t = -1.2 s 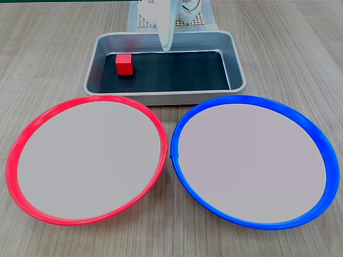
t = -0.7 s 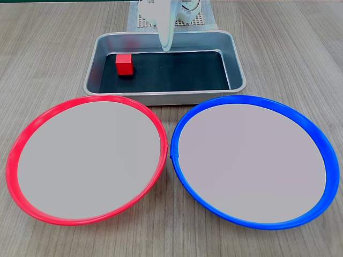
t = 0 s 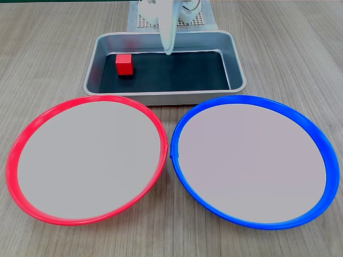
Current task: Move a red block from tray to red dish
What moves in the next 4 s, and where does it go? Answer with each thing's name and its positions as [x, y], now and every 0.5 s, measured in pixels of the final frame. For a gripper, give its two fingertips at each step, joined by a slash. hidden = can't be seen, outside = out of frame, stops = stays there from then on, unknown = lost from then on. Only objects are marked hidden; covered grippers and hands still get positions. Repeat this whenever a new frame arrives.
red block: [124, 64] [124, 64] [125, 64] [117, 71] [107, 137] [78, 157] stops
white robot gripper: [167, 49]/[168, 54] outside [125, 72]/[124, 60] [116, 82]/[117, 69] [112, 141]/[115, 125] [116, 117]/[121, 108] [166, 49]/[167, 54] [168, 48]/[169, 52] [168, 47]/[169, 51]

